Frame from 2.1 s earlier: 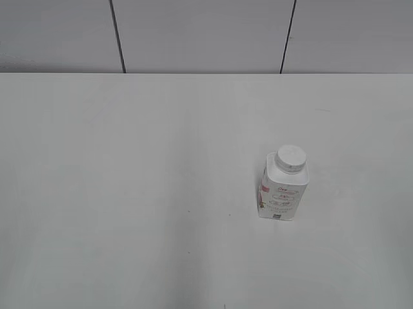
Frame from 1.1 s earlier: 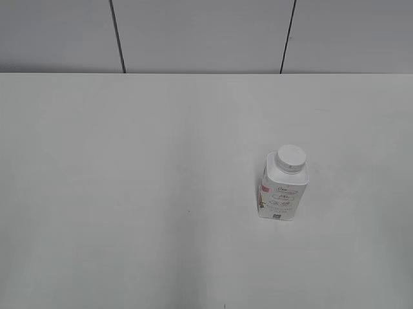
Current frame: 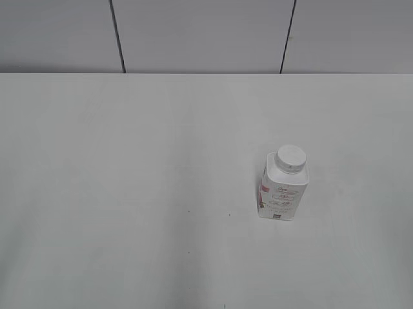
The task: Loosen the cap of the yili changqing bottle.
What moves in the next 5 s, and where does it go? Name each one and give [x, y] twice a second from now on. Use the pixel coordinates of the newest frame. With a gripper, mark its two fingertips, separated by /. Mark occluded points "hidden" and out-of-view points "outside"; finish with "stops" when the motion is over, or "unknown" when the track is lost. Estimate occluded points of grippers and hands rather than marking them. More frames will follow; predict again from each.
robot's left gripper: outside outside outside outside outside outside outside outside/[2, 76] [34, 101]/[64, 112] [75, 95]/[99, 107] [58, 90]/[84, 98]

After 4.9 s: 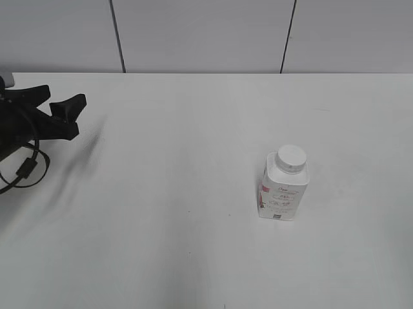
robot's left gripper: [58, 90]/[84, 97] [81, 96]/[103, 109] [139, 111]/[148, 131] [204, 134]/[208, 160] [264, 149]/[266, 179] [280, 158]/[283, 186] [282, 161]/[286, 188] stops

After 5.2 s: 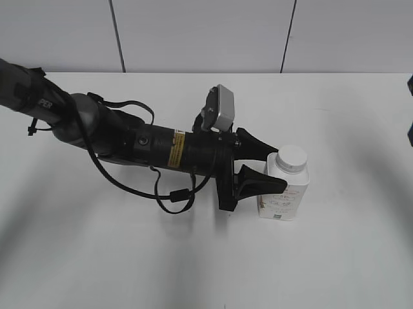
robot's right gripper: outside [310, 128]/[344, 128] [277, 144]/[309, 142] [274, 160]/[306, 157] [277, 160]/[303, 157] [284, 165]/[293, 149] [289, 163]/[282, 143] [290, 161]/[286, 132] [280, 141]/[318, 133] [271, 151]/[310, 150] [272, 157]/[307, 156]

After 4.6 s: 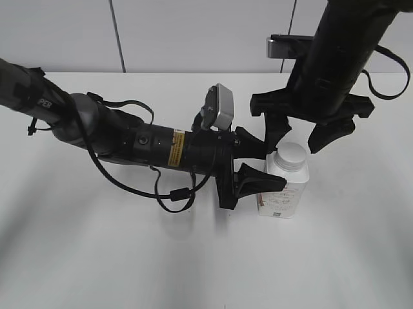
robot's right gripper: [269, 150]/[308, 149] [276, 158]/[304, 157] [281, 164]/[300, 152] [293, 169]/[288, 147] [293, 182]/[295, 150] [289, 145]/[316, 127] [276, 149]/[316, 149] [269, 152]/[308, 153] [275, 157]/[304, 157] [275, 156]/[302, 156] [286, 164]/[292, 146]

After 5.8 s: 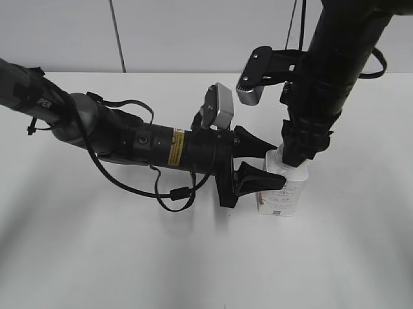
white yogurt bottle: [283, 182] [283, 182] [278, 176] [263, 153] [259, 149] stops
white bottle cap: [291, 153] [327, 132] [354, 129] [353, 173] [347, 189] [340, 198] stops
robot's left gripper: [281, 161]/[285, 182] [281, 161]/[285, 183] [280, 159]/[285, 180] [257, 131]/[266, 148] [256, 130]/[265, 147] [256, 131]/[265, 151] [230, 129]/[237, 151] [182, 90]/[187, 108] [80, 27]/[97, 43] outside/[24, 78] [4, 73]/[30, 79]
robot's right gripper: [291, 162]/[294, 141] [295, 136]/[309, 119] [353, 119]/[378, 113] [337, 175]/[361, 174] [330, 184]/[363, 183] [329, 183]/[364, 182] [327, 172]/[362, 171] [329, 170]/[364, 168] [328, 127]/[363, 124] [341, 86]/[377, 79] [366, 72]/[404, 61]

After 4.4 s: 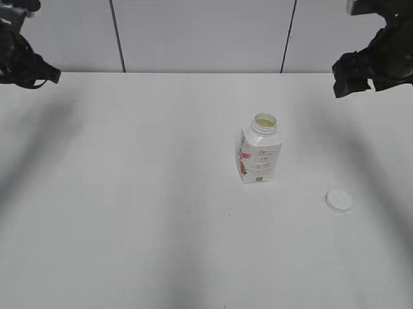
robot's left gripper: [6, 60]/[31, 69] [9, 73]/[34, 79] outside/[12, 88] outside outside outside stops
robot's right gripper: [339, 95]/[375, 88] [356, 70]/[393, 61] [402, 71]/outside outside outside outside outside outside outside stops

